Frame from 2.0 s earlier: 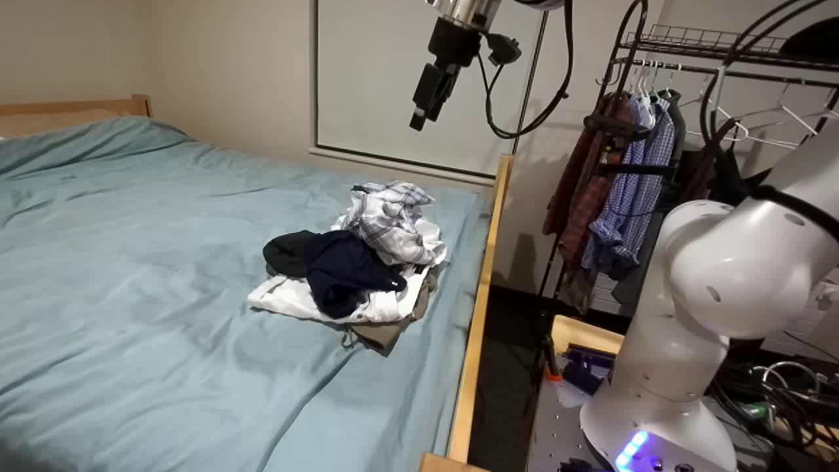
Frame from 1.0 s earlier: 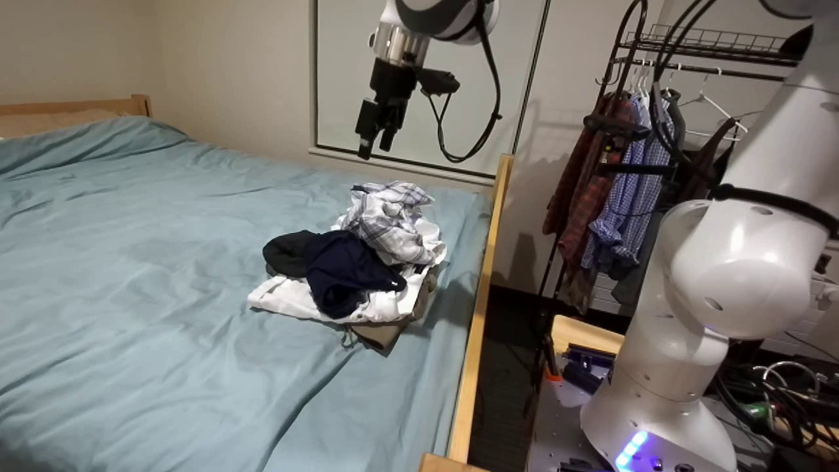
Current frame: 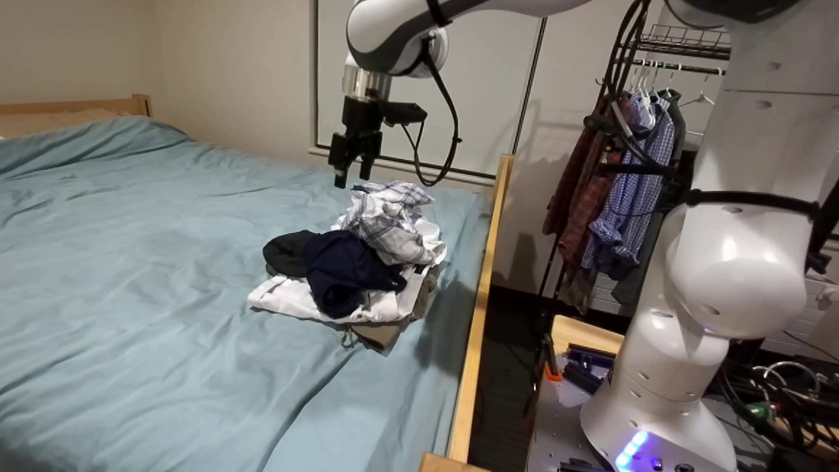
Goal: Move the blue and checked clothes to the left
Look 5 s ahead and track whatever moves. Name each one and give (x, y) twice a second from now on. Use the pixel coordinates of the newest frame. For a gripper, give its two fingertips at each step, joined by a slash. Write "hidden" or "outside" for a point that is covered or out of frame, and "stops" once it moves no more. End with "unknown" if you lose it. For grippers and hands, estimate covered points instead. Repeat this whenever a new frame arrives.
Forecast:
navy blue garment: (349, 273) (349, 273) (349, 274) (348, 275) (346, 276) (342, 277) (325, 273) (277, 284) (240, 296) (203, 299) (209, 294)
gripper: (364, 180)/(341, 188) (350, 227)/(323, 236) (337, 253)/(306, 263) (352, 250)/(324, 266) (336, 266)/(314, 280) (324, 272)/(316, 277) (306, 263)/(303, 265) (255, 250)/(251, 253) (211, 263)/(209, 267) (186, 257)/(186, 261) (201, 243)/(202, 246)

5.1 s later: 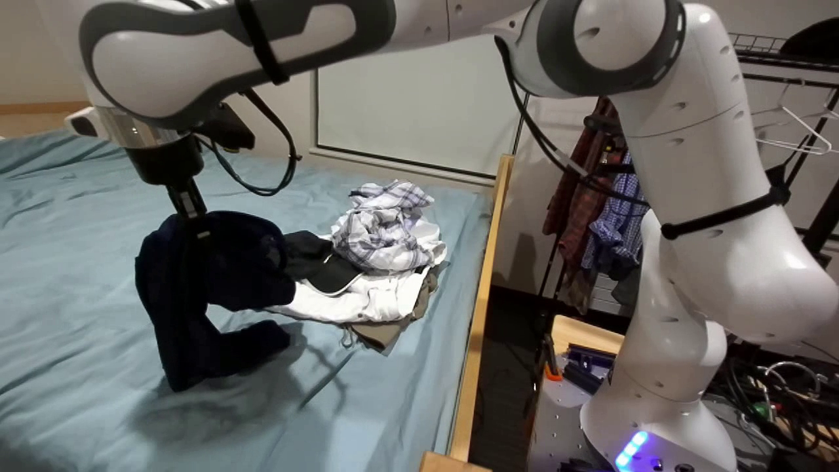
navy blue garment: (210, 294) (210, 313) (210, 333) (207, 348) stops
gripper: (207, 240)/(208, 244) (211, 254)/(213, 257) (214, 289)/(216, 292) (208, 322)/(210, 325) (227, 310)/(238, 320) (215, 265)/(225, 286) (235, 232)/(224, 248) (266, 240)/(240, 253) (328, 234)/(301, 238) (361, 225)/(329, 222) (381, 225)/(346, 223)

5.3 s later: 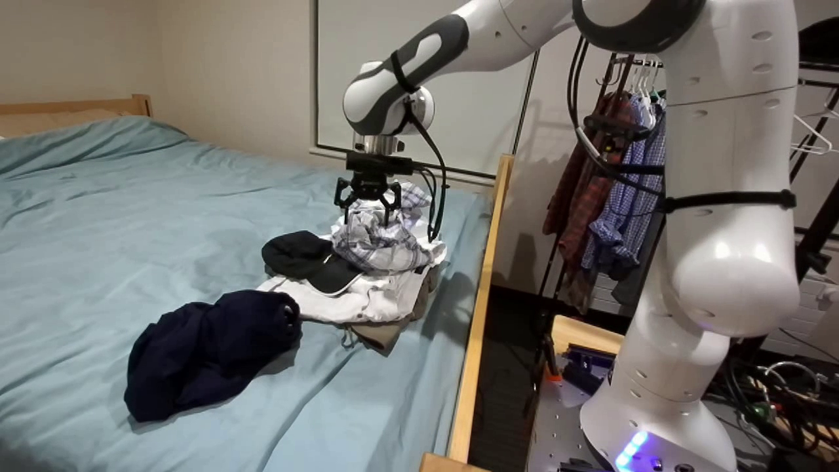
gripper: (385, 225)/(349, 223) (381, 233)/(346, 233) (376, 243)/(343, 246) (356, 242)/(337, 245) (307, 227)/(306, 227) (313, 226)/(299, 230) (360, 227)/(330, 233) (372, 243)/(337, 249) (366, 249)/(341, 253) (356, 249)/(347, 251) (351, 250)/(347, 251)

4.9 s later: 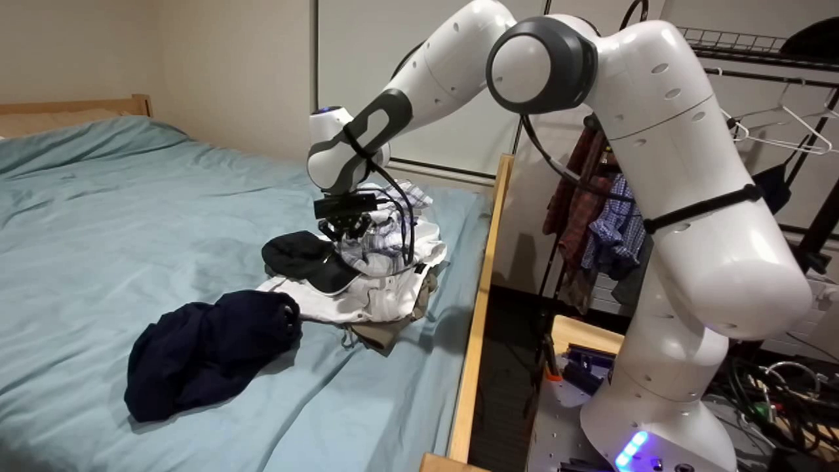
grey and white checked garment: (379, 232) (358, 224) (324, 212) (288, 224) (315, 220) (316, 230) (319, 237) (323, 236) (325, 234) (324, 237) (321, 240)
gripper: (353, 250)/(348, 251) (354, 222)/(350, 222) (309, 187)/(303, 188) (276, 191)/(270, 193) (339, 178)/(334, 179) (326, 200)/(322, 201) (329, 227)/(325, 227) (354, 223)/(350, 222) (365, 223)/(352, 223) (378, 234)/(351, 235) (364, 236)/(333, 235)

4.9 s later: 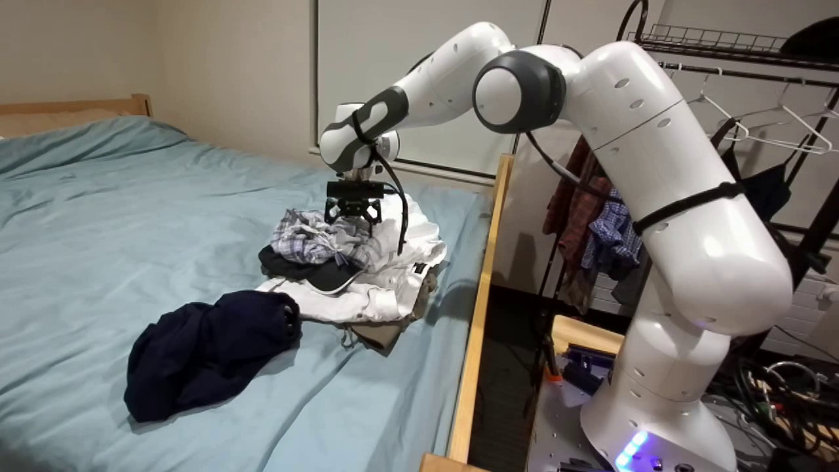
grey and white checked garment: (323, 239) (318, 242) (316, 244) (314, 244) (311, 245) (316, 249) (320, 253) (346, 266) (381, 289) (363, 302) (337, 326)
gripper: (371, 236)/(340, 236) (352, 240)/(321, 238) (343, 243)/(321, 242) (334, 244)/(324, 244) (327, 242)/(318, 242) (306, 219)/(297, 219) (309, 216)/(300, 218) (366, 238)/(357, 241) (429, 277)/(422, 281) (360, 269)/(354, 275) (316, 302)/(311, 309)

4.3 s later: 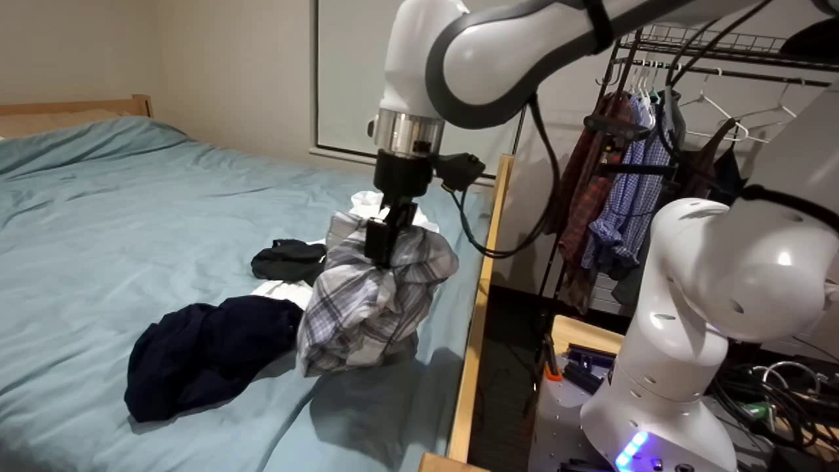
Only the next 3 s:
grey and white checked garment: (371, 294) (346, 318) (321, 343) (305, 369) (298, 382) (293, 388) (300, 383)
gripper: (388, 267)/(382, 273) (327, 296)/(322, 303) (308, 305)/(304, 312) (312, 359)/(306, 369) (305, 378)/(297, 390) (302, 372)/(278, 400) (332, 361)/(305, 395)

